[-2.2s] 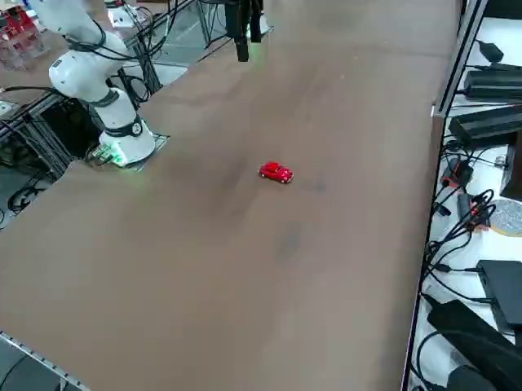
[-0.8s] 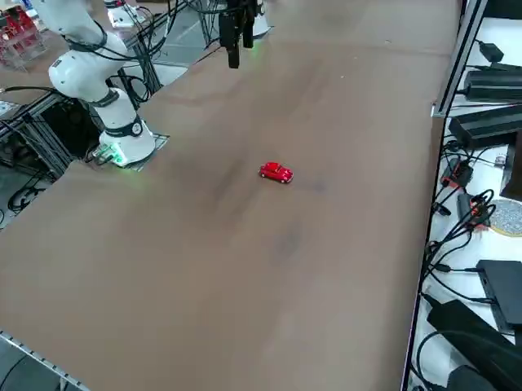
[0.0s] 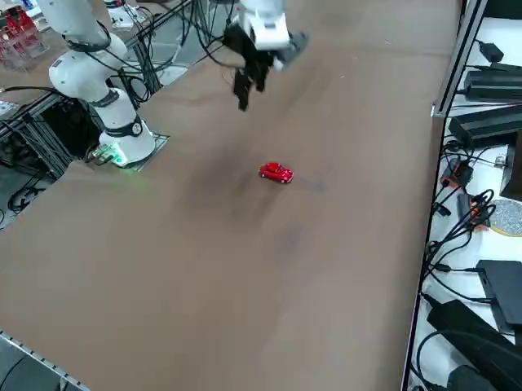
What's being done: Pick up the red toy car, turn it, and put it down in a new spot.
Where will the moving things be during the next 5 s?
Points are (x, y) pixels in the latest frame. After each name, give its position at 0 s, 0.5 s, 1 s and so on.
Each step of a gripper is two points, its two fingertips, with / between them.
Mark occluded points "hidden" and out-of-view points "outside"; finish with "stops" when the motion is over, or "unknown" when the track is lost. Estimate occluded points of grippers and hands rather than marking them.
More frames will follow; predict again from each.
red toy car: (276, 172) (276, 172) (276, 172) (276, 172) (276, 172) (276, 168) (277, 160) (282, 146) (276, 169) (260, 228) (248, 273)
gripper: (243, 109)/(260, 91) (264, 153)/(279, 135) (270, 165)/(283, 147) (269, 173)/(283, 156) (269, 179)/(281, 163) (273, 177)/(280, 167) (271, 164)/(279, 155) (273, 141)/(288, 133) (267, 161)/(287, 158) (242, 227)/(262, 233) (244, 267)/(261, 276)

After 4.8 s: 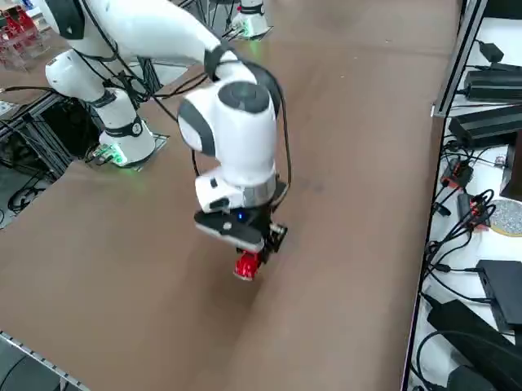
red toy car: (251, 258) (244, 288) (241, 308) (242, 316) stops
gripper: (244, 250)/(263, 258) (234, 286)/(250, 296) (232, 301)/(248, 311) (233, 311)/(249, 320) (233, 312)/(250, 321) (226, 307)/(257, 322) (216, 274)/(252, 286) (208, 213)/(251, 209) (241, 131)/(278, 112) (246, 65)/(268, 46) (249, 52)/(263, 35)

